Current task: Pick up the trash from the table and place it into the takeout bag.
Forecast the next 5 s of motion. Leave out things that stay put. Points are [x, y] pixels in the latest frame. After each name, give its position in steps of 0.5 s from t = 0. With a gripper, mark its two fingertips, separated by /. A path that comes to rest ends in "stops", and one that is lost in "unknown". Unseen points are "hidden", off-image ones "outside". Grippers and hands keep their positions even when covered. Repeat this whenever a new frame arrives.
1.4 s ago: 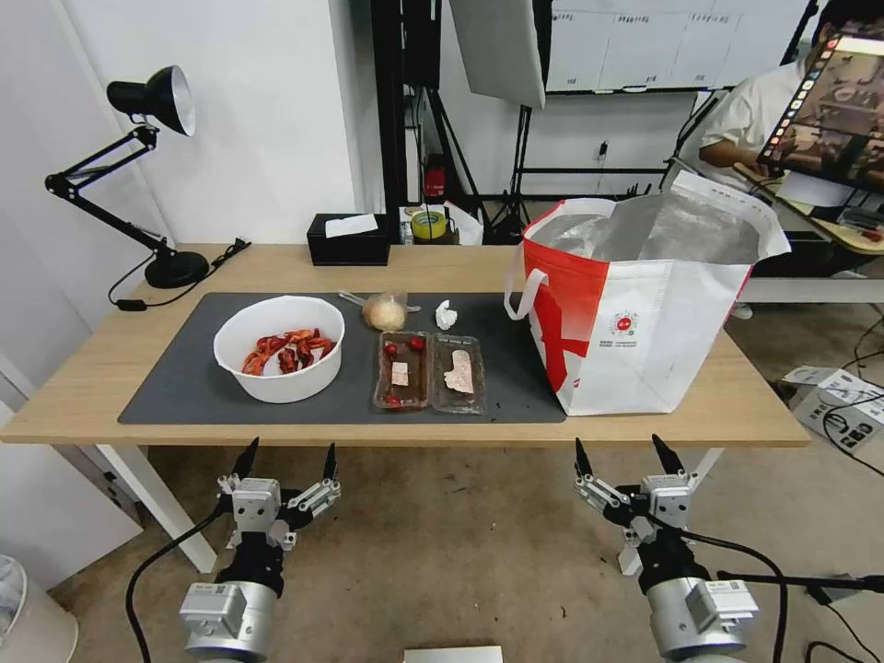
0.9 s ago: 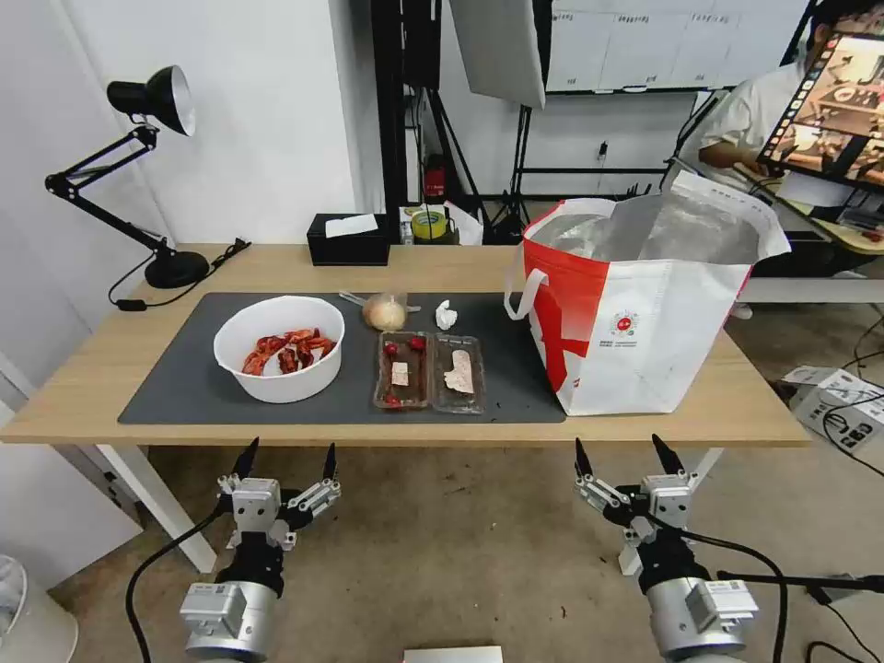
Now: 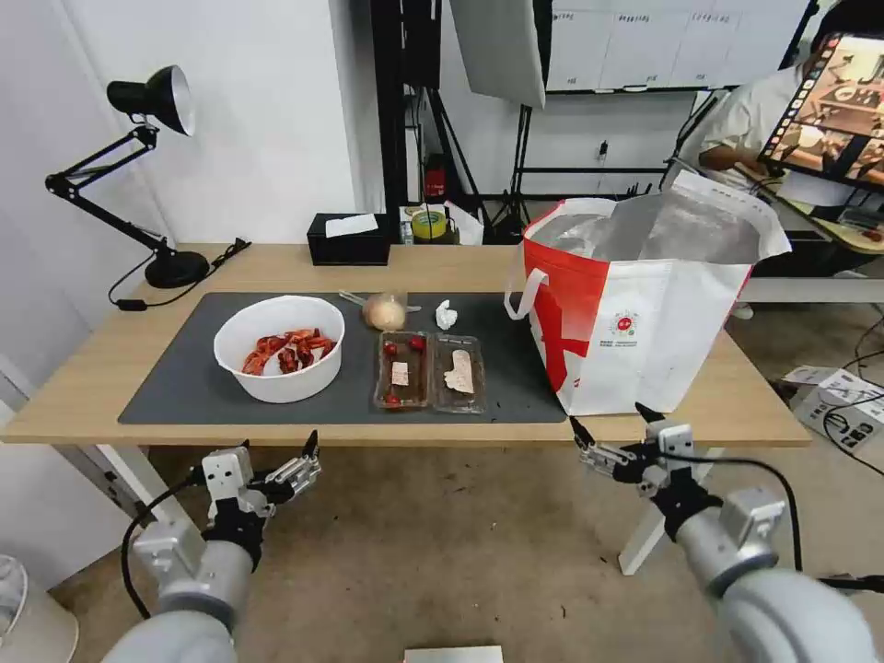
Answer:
robot's left gripper: [249, 443]/[316, 431] [262, 433]/[327, 426] [284, 421]/[346, 421] [277, 423]/[340, 423] [267, 426]/[330, 426] [260, 434]/[323, 432] [249, 436]/[312, 432] stops
robot's right gripper: [636, 406]/[572, 420] [601, 398]/[547, 412] [578, 393]/[532, 392] [531, 401]/[493, 383] [483, 403]/[450, 369] [454, 420]/[419, 382] [438, 422]/[404, 383] [438, 421]/[405, 381] [445, 418]/[413, 377] [451, 415]/[420, 375] [455, 404]/[423, 366]

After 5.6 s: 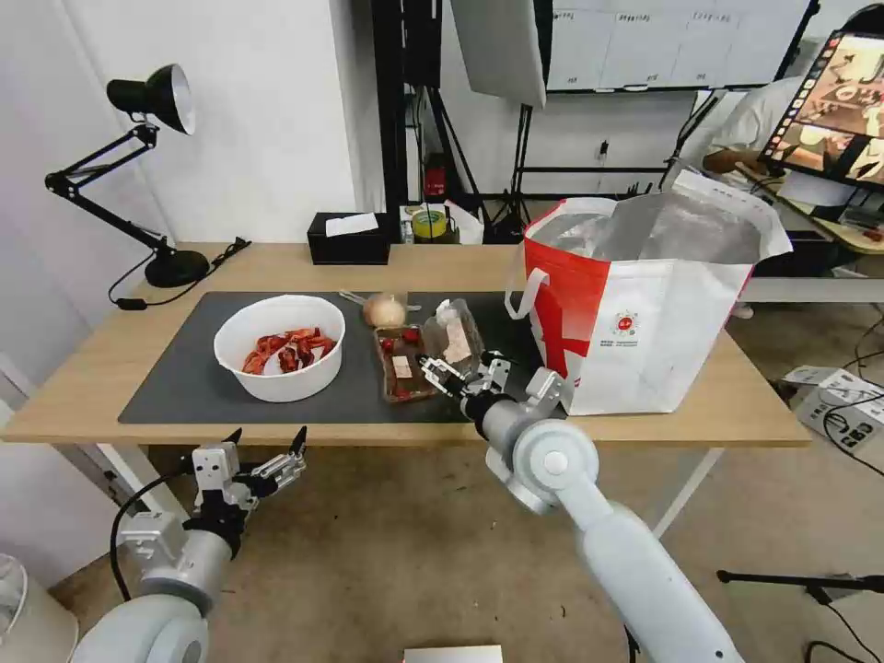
clear plastic clamshell box: [430, 354] [427, 351] [420, 349] [409, 353] [407, 359] [407, 362] [407, 363] [407, 363] [407, 363] [404, 363] [397, 365]
robot's left gripper: [241, 432]/[305, 428] [238, 429]/[303, 425] [235, 427]/[300, 423] [231, 429]/[296, 424] [227, 426]/[292, 420] [231, 415]/[296, 411] [238, 413]/[301, 410] [258, 409]/[317, 408] [278, 399]/[333, 399] [310, 390]/[357, 389] [324, 394]/[365, 387]
robot's right gripper: [455, 387]/[417, 359] [462, 372]/[417, 354] [458, 346]/[412, 330] [421, 347]/[377, 324] [426, 328]/[380, 310] [422, 301]/[400, 303] [409, 323]/[409, 323] [406, 332]/[406, 332] [407, 337]/[407, 337] [403, 339]/[403, 339] [396, 342]/[395, 342]

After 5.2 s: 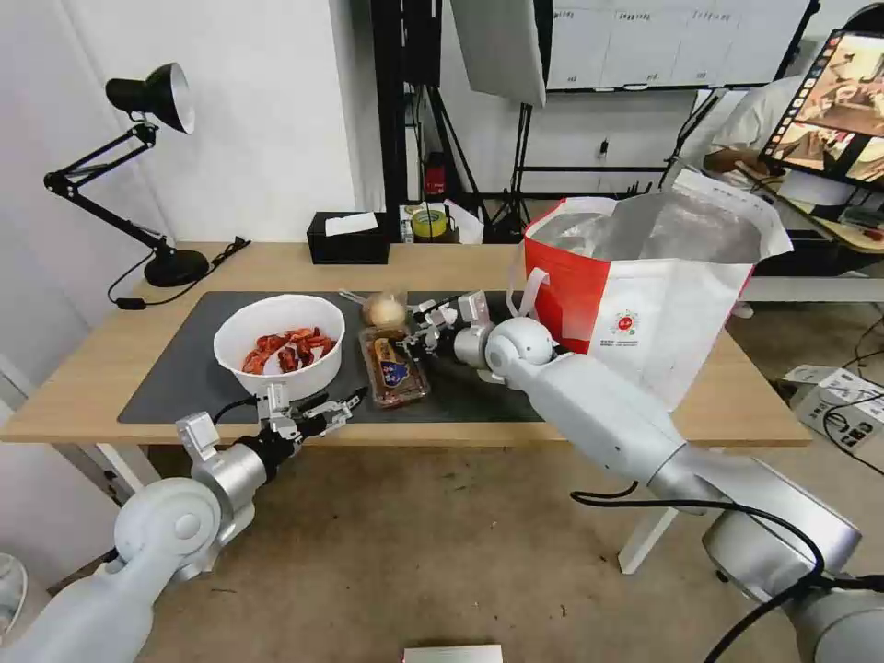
robot's left gripper: [328, 397]/[367, 388] [332, 394]/[368, 379] [342, 392]/[376, 373] [347, 391]/[380, 370] [355, 389]/[387, 365] [365, 385]/[397, 360] [372, 386]/[404, 360] [379, 382]/[403, 363] [385, 376]/[391, 372] [387, 377]/[387, 377] [382, 378]/[382, 378]
robot's right gripper: [391, 345]/[391, 345] [392, 346]/[392, 346] [392, 347]/[392, 347] [392, 347]/[392, 347] [393, 347]/[393, 348] [394, 348]/[394, 348] [392, 350]/[392, 350] [392, 351]/[392, 351] [391, 351]/[391, 351] [389, 350]/[389, 350] [382, 303]/[382, 303]

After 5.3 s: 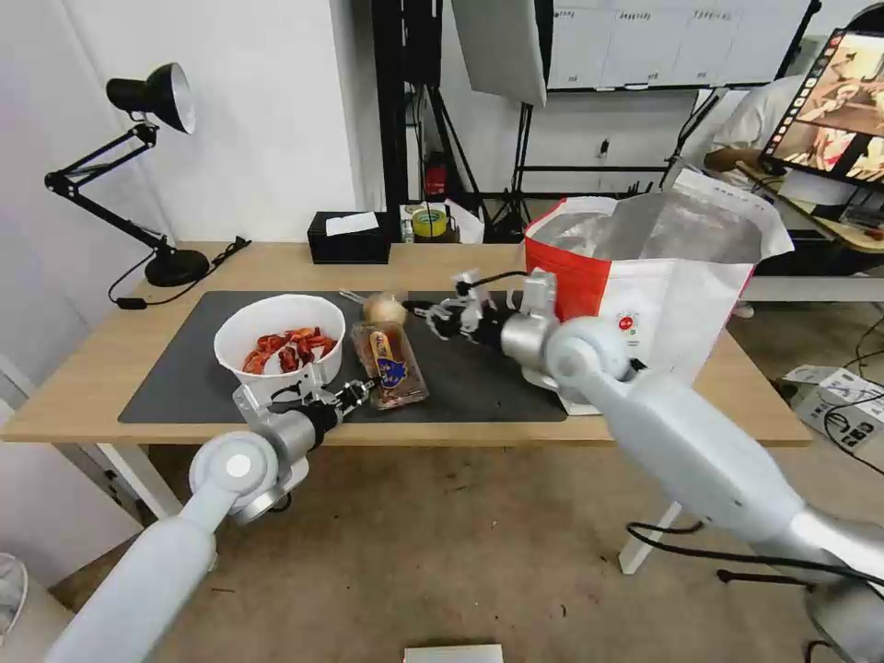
clear plastic clamshell box: [389, 365] [383, 350] [377, 336] [385, 318] [422, 276] [490, 225] [563, 191] [588, 178] [598, 193] [605, 204] [617, 209]
robot's left gripper: [380, 379]/[380, 379] [375, 374]/[375, 374] [365, 351]/[366, 350] [374, 337]/[375, 337] [412, 295]/[412, 295] [469, 246]/[469, 246] [553, 209]/[553, 209] [573, 192]/[573, 192] [582, 215]/[582, 215] [586, 226]/[586, 226] [595, 231]/[599, 231]
robot's right gripper: [408, 307]/[408, 307] [468, 360]/[467, 360] [522, 392]/[495, 410] [554, 416]/[505, 446] [567, 436]/[514, 461] [567, 441]/[513, 465] [559, 449]/[505, 475] [555, 455]/[502, 482] stops

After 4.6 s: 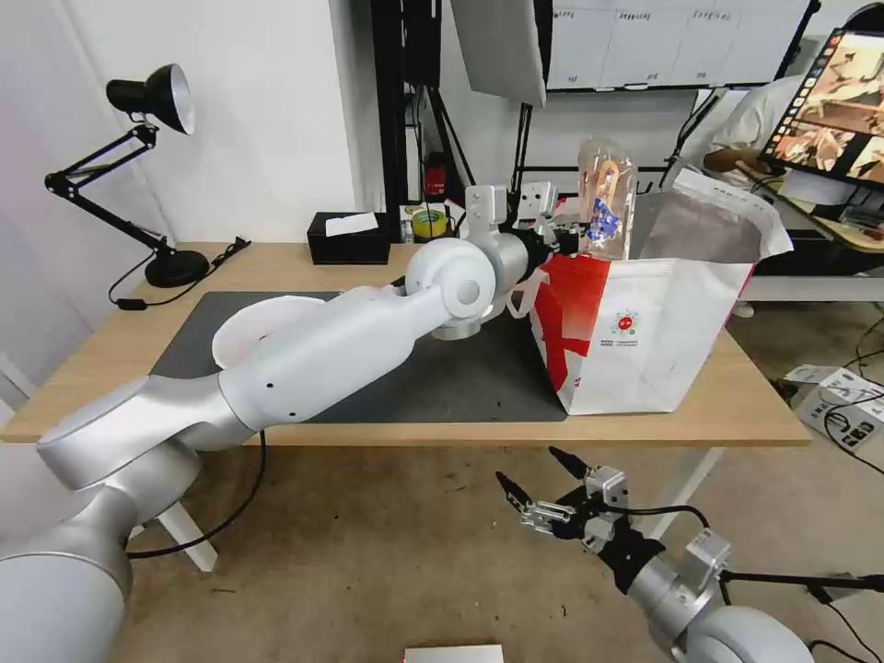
robot's left gripper: [590, 226]/[590, 226] [594, 231]/[605, 230] [578, 231]/[627, 226] [505, 211]/[563, 211] [386, 250]/[437, 259] [319, 297]/[370, 311] [275, 331]/[330, 337] [207, 379]/[269, 377] [200, 418]/[262, 412] [209, 423]/[270, 420] [213, 419]/[275, 416]
robot's right gripper: [551, 452]/[500, 477] [552, 453]/[501, 478] [553, 452]/[501, 476] [553, 444]/[502, 467] [567, 412]/[511, 440] [581, 403]/[521, 434] [626, 408]/[558, 426] [636, 413]/[569, 426] [633, 424]/[568, 436] [627, 423]/[563, 435] [604, 393]/[542, 410]

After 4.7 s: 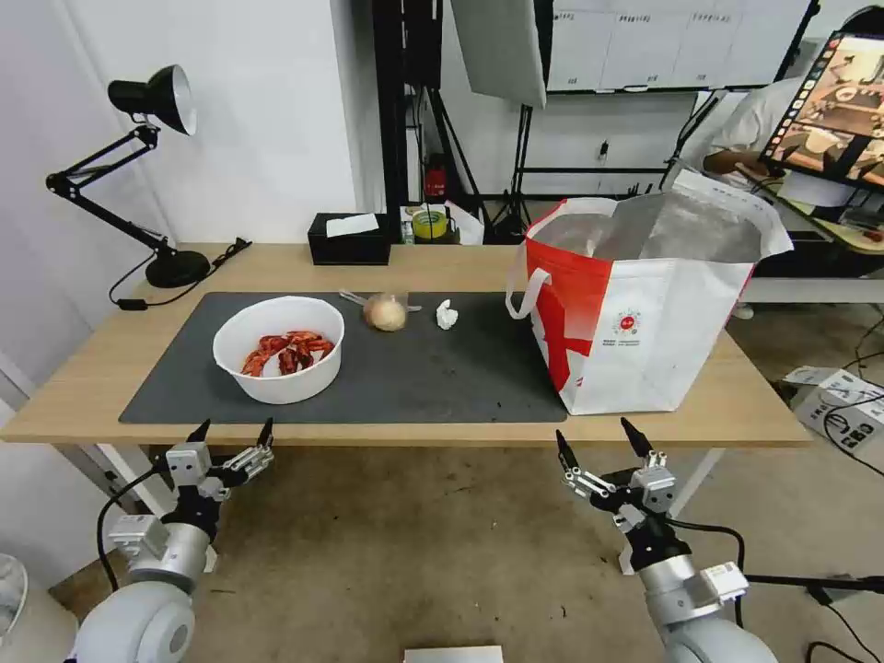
robot's left gripper: [210, 423]/[271, 420] [216, 417]/[278, 414] [216, 415]/[279, 412] [217, 411]/[280, 409] [220, 409]/[282, 408] [222, 414]/[283, 413] [224, 417]/[284, 415] [223, 415]/[282, 412] stops
robot's right gripper: [621, 422]/[558, 435] [581, 370]/[520, 391] [543, 356]/[486, 381] [540, 338]/[483, 354] [526, 318]/[472, 323] [484, 308]/[432, 311] [481, 302]/[431, 302] [490, 293]/[441, 291] [490, 289]/[442, 290] [483, 300]/[436, 306] [479, 298]/[432, 305]

